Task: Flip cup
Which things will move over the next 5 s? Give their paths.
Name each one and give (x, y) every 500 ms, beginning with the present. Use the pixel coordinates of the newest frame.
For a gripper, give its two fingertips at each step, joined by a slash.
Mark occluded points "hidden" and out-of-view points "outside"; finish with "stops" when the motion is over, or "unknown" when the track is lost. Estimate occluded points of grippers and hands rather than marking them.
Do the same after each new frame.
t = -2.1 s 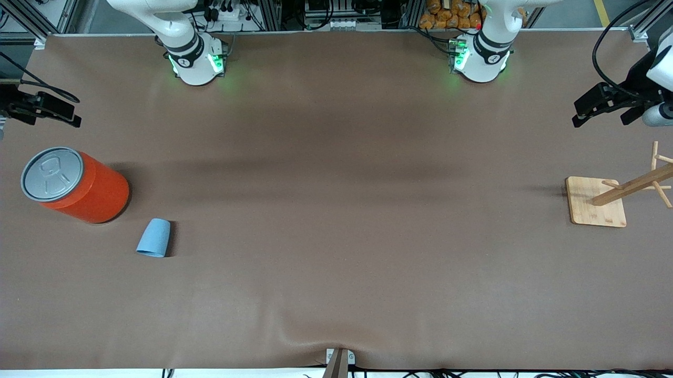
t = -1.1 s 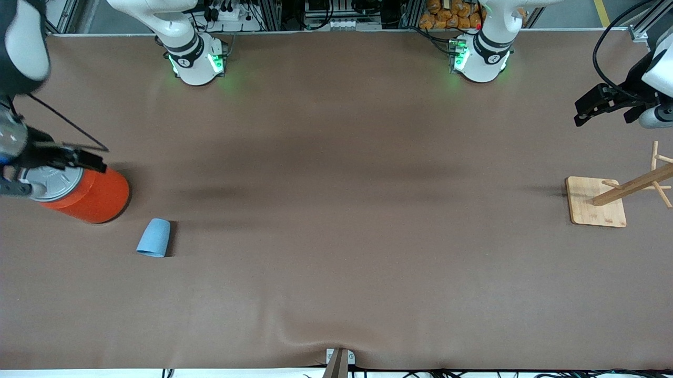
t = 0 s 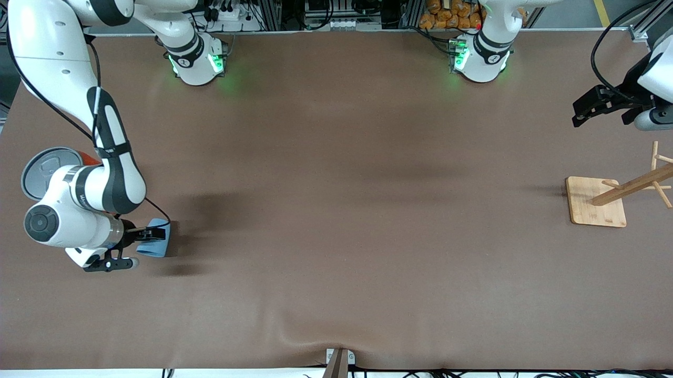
light blue cup: (155, 238) (157, 238) (160, 238) (163, 237) (194, 230) (253, 223) (298, 215) (314, 209) (319, 207) stops
robot's left gripper: (576, 124)/(621, 121) (576, 124)/(621, 121) (572, 126)/(617, 123) (570, 126)/(615, 124) (568, 127)/(612, 125) stops
robot's right gripper: (134, 239)/(162, 236) (141, 239)/(168, 236) (144, 240)/(165, 234) (146, 242)/(168, 234) (174, 233)/(194, 219) (253, 226)/(266, 204) (293, 227)/(297, 203) (317, 219)/(316, 196) (317, 219)/(315, 196) (317, 223)/(318, 196) (300, 220)/(310, 192)

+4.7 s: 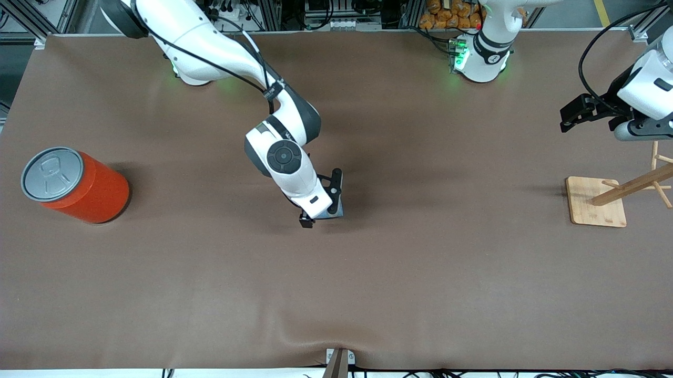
robot's right gripper: (312, 221)/(316, 193) (265, 234)/(284, 206) (164, 243)/(196, 218) (86, 211)/(124, 191) (79, 192)/(116, 177) (92, 177)/(126, 165) (97, 172)/(132, 161) stops

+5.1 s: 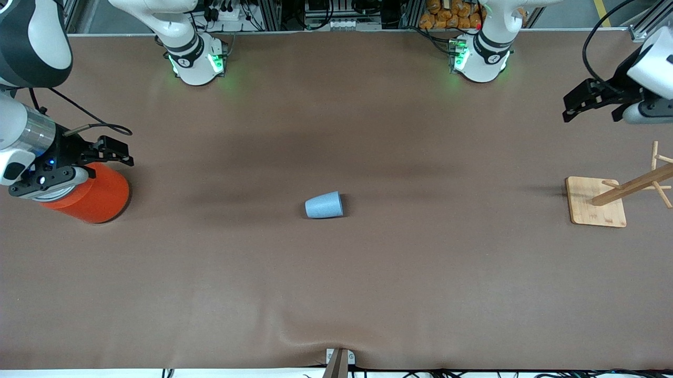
light blue cup: (324, 206) (324, 206) (324, 206) (324, 206) (324, 206) (324, 206) (324, 206) (339, 218) (376, 233) (388, 235) (399, 236)
robot's left gripper: (565, 120)/(609, 119) (484, 165)/(513, 168) (409, 184)/(429, 183) (368, 195)/(382, 187) (355, 204)/(363, 197) (341, 205)/(348, 200) (332, 208)/(336, 205) (339, 222)/(339, 222) (394, 240)/(395, 239) (396, 240)/(397, 240) (404, 240)/(405, 240)
robot's right gripper: (96, 174)/(131, 162) (96, 174)/(131, 162) (95, 174)/(130, 163) (97, 170)/(132, 161) (104, 158)/(137, 159) (102, 160)/(136, 160) (54, 130)/(92, 132) (32, 123)/(73, 126) (24, 123)/(67, 125) stops

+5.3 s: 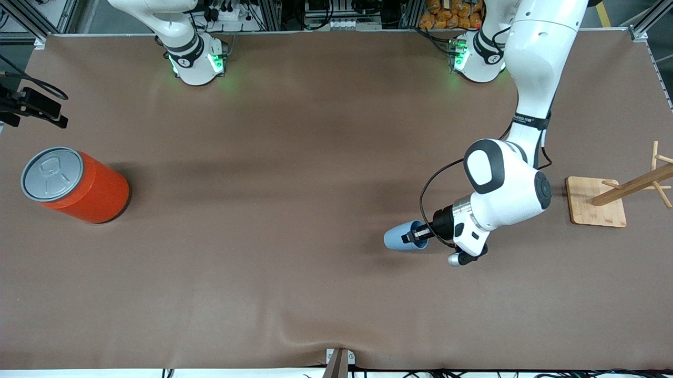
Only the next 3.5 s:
light blue cup: (405, 236) (414, 236) (422, 235) (424, 235) (440, 235) (467, 236) hidden (500, 234)
robot's left gripper: (404, 240)/(405, 240) (406, 240)/(407, 239) (406, 240)/(407, 239) (416, 238)/(417, 237) (449, 239)/(450, 239) (467, 238)/(468, 238) (490, 239)/(491, 239) (492, 246)/(508, 242)

